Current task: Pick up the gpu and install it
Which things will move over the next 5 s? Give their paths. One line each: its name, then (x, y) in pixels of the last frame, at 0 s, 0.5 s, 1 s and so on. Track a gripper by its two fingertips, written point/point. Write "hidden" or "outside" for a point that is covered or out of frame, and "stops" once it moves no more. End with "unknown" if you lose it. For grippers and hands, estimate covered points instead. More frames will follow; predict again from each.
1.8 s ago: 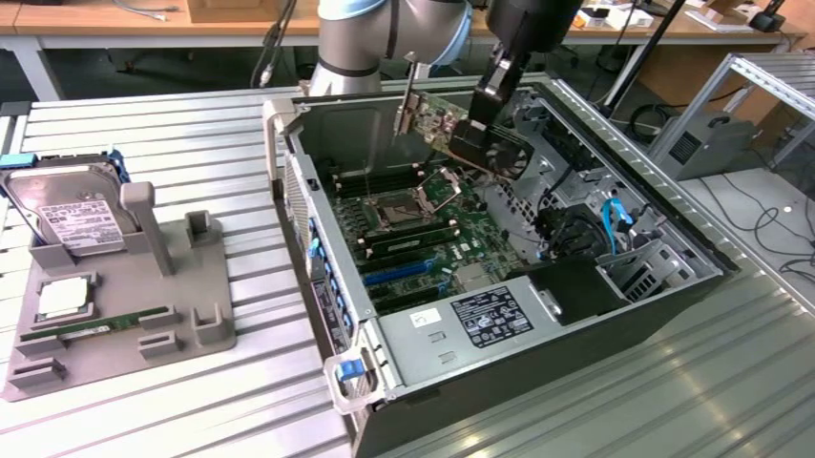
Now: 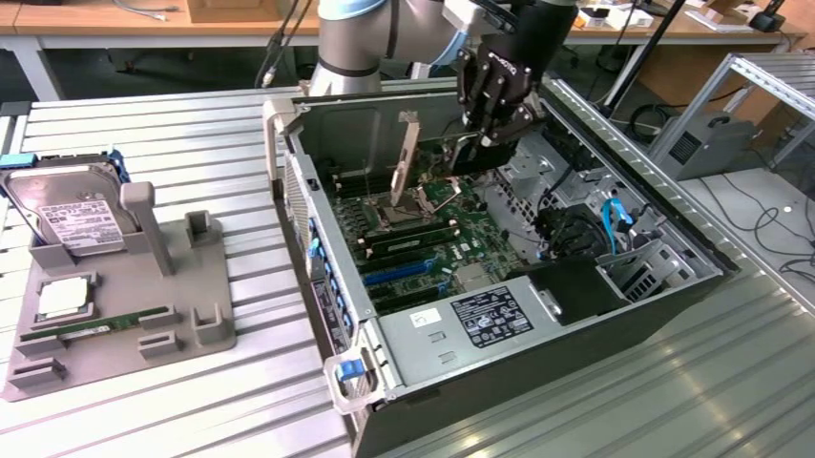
graphics card with metal bracket: (456, 158) (457, 160) (456, 167) (455, 177) (453, 190) (442, 203) (432, 217) (422, 231) (412, 244) (408, 248) (405, 250)
black robot gripper: (481, 149)/(472, 135) (484, 152)/(475, 138) (482, 159)/(473, 145) (480, 170)/(471, 156) (476, 183)/(468, 170) (465, 198)/(457, 185) (453, 214)/(446, 201) (441, 229)/(435, 217) (429, 245)/(424, 232) (424, 250)/(419, 237) (421, 252)/(416, 240)

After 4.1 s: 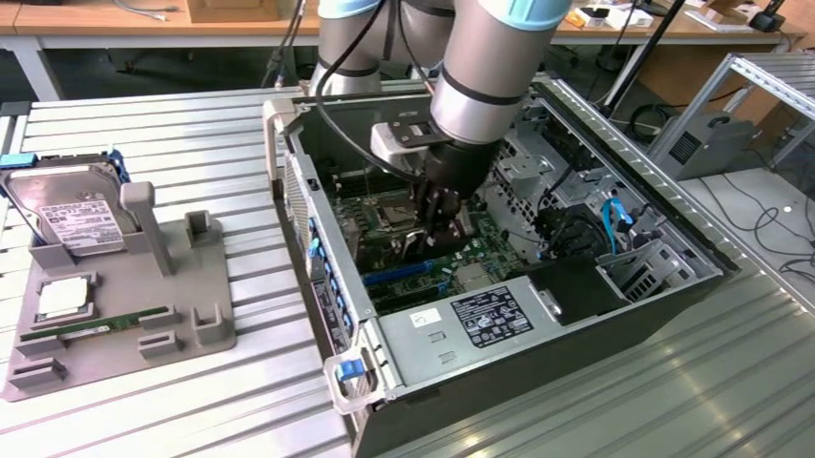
graphics card with metal bracket: (410, 247) (407, 249) (404, 251) (401, 253) (398, 255) (397, 256) stops
black robot gripper: (427, 248)/(422, 235) (423, 250)/(419, 238) (420, 253)/(416, 240) (417, 255)/(413, 242) (414, 257)/(410, 245) (413, 258)/(409, 246) (413, 259)/(409, 246) (413, 261)/(409, 248) (413, 264)/(409, 251) (407, 264)/(403, 250) (401, 264)/(397, 247)

